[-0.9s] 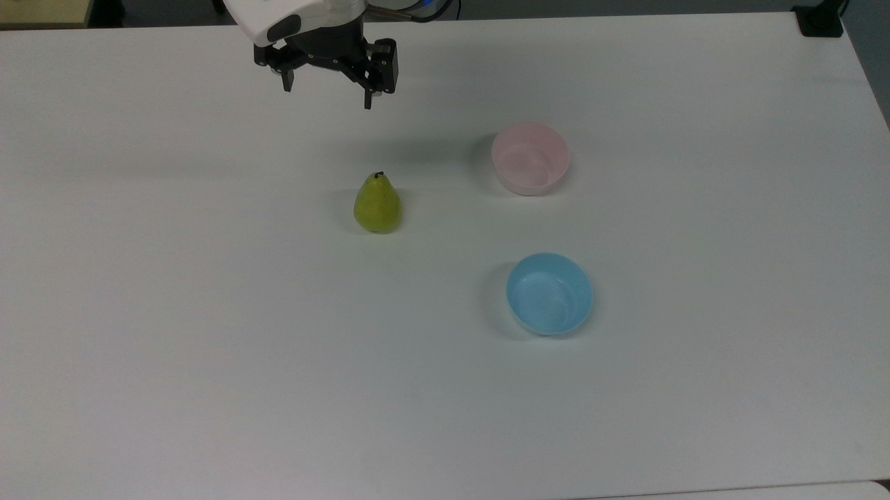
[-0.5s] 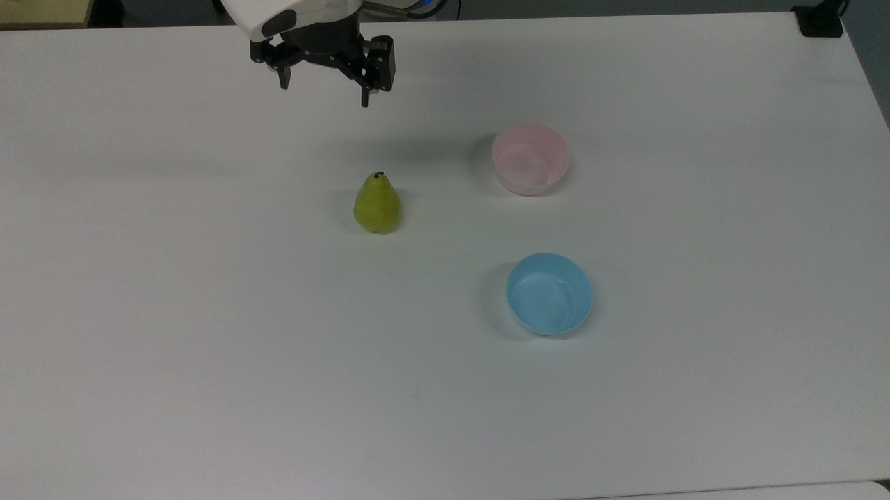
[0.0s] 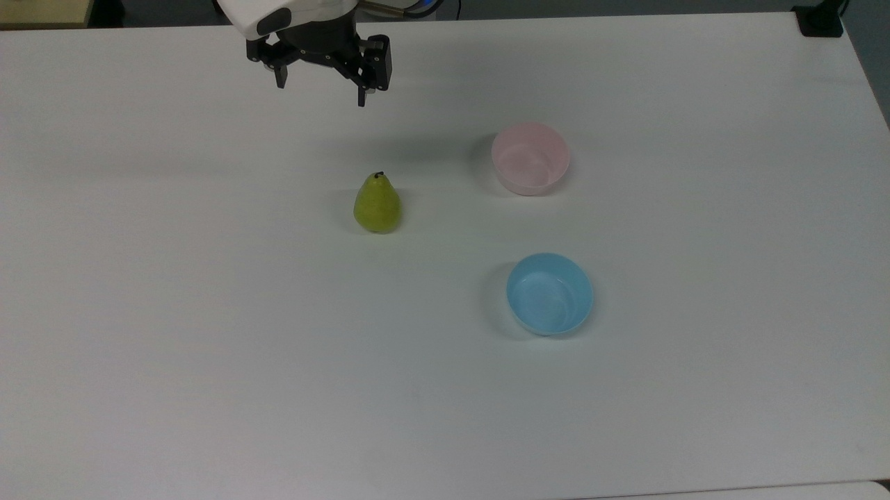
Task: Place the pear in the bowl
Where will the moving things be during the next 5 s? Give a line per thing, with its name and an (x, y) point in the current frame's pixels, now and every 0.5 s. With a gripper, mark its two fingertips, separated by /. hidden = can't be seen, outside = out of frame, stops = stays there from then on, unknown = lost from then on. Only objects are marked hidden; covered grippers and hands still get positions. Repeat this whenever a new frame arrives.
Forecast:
green pear: (377, 206) (377, 206) (377, 206) (377, 200) (378, 197) (377, 177) (428, 132) (512, 111) (536, 128) (526, 150) (522, 154)
gripper: (288, 83)/(359, 100) (295, 87)/(366, 102) (305, 161)/(369, 171) (334, 192)/(393, 198) (351, 198)/(403, 201) (346, 186)/(397, 190) (386, 134)/(443, 135) (501, 115)/(553, 110) (516, 147)/(562, 143) (510, 151)/(564, 146) (506, 136)/(564, 133)

